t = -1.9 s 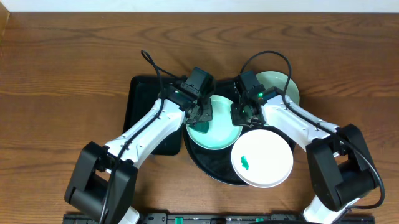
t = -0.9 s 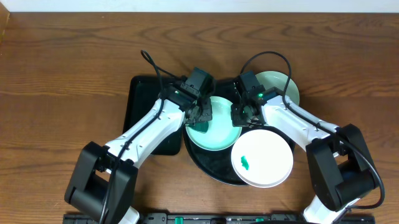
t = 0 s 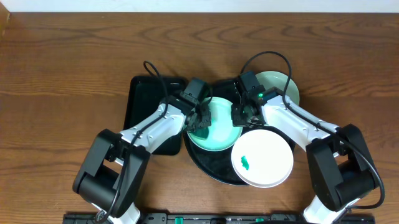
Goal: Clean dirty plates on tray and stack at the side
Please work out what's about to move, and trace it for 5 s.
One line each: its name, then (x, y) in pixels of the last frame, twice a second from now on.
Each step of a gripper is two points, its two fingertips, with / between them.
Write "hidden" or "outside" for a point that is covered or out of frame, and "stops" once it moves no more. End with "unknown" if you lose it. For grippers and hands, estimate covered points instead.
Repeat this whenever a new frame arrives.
green sponge: (200, 128) (208, 122) (206, 121) (199, 126) (202, 128) (202, 127) (201, 126) (208, 124) (215, 123) (202, 124) (177, 128)
robot's left gripper: (203, 121)/(204, 121) (226, 117)/(228, 117) (201, 111)/(203, 111) (197, 120)/(199, 120) (214, 123)/(215, 123) (209, 112)/(211, 112) (201, 119)/(203, 118) (209, 122)/(211, 121) (223, 123)/(224, 123) (190, 106)/(192, 106) (153, 112)/(155, 112)

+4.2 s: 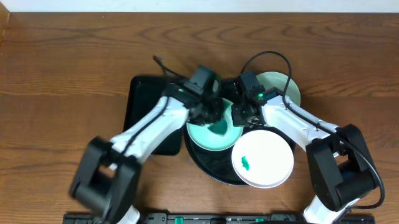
green sponge: (218, 123) (192, 126) (167, 129) (152, 131) stops
robot's left gripper: (219, 114)/(221, 114) (169, 109)/(170, 109) (153, 120)/(154, 119) (151, 126)/(152, 126) (150, 128)/(153, 128) (147, 129)/(155, 127) (134, 103)/(151, 98) (112, 100)/(137, 90) stops

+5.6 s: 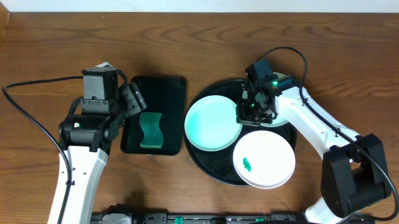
clean mint plate: (213, 123) (210, 119) (205, 98) (179, 86) (169, 78) (161, 74) (158, 76) (155, 78) (154, 78) (158, 77) (162, 75)
robot's right gripper: (241, 121)/(241, 121) (239, 119)/(239, 119) (235, 101)/(235, 101) (208, 88)/(208, 88) (193, 75)/(193, 75) (190, 74)/(190, 74) (191, 72)/(191, 72) (177, 64)/(177, 64) (167, 59)/(167, 59) (169, 58)/(169, 58) (171, 57)/(171, 57)

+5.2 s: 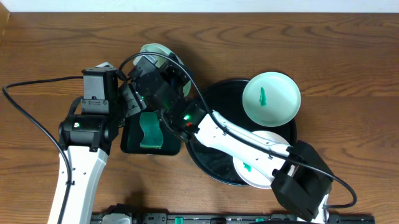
clean mint plate: (164, 73) (165, 72) (169, 77) (178, 76) (190, 71) (236, 55) (322, 67) (350, 90) (336, 110) (321, 110) (320, 108)
robot's right gripper: (174, 55)/(174, 55) (176, 54)/(176, 54) (178, 58)/(178, 58) (198, 60)/(198, 60) (207, 59)/(207, 59) (277, 52)/(277, 52) (360, 81)/(360, 81) (391, 107)/(391, 107) (361, 127)/(361, 127) (340, 130)/(340, 130) (335, 119)/(341, 128)

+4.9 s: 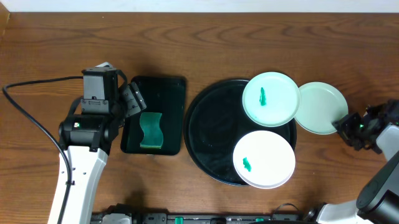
mint plate with green smear: (271, 99) (271, 99) (271, 99) (271, 99) (271, 99) (267, 101) (254, 102) (237, 106) (236, 106) (234, 105) (232, 107)
robot's right gripper: (335, 123)/(339, 130) (334, 97)/(342, 104) (310, 88)/(322, 90) (303, 94)/(313, 95) (298, 104)/(305, 105) (295, 103)/(295, 103) (280, 103)/(280, 103) (264, 107)/(264, 107) (263, 105)/(263, 105) stops

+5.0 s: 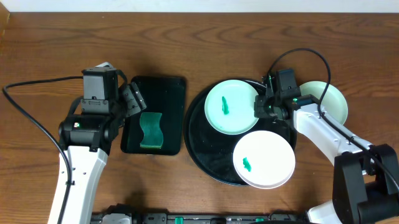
robot's right gripper: (260, 105)/(260, 105) (261, 105)/(261, 105) (258, 111)/(268, 111) (258, 100)/(278, 98) (261, 96)/(271, 95) (259, 95)/(271, 94) (257, 97)/(269, 96) (257, 101)/(267, 100) (260, 105)/(269, 104) (261, 100)/(270, 98) (256, 104)/(263, 103)

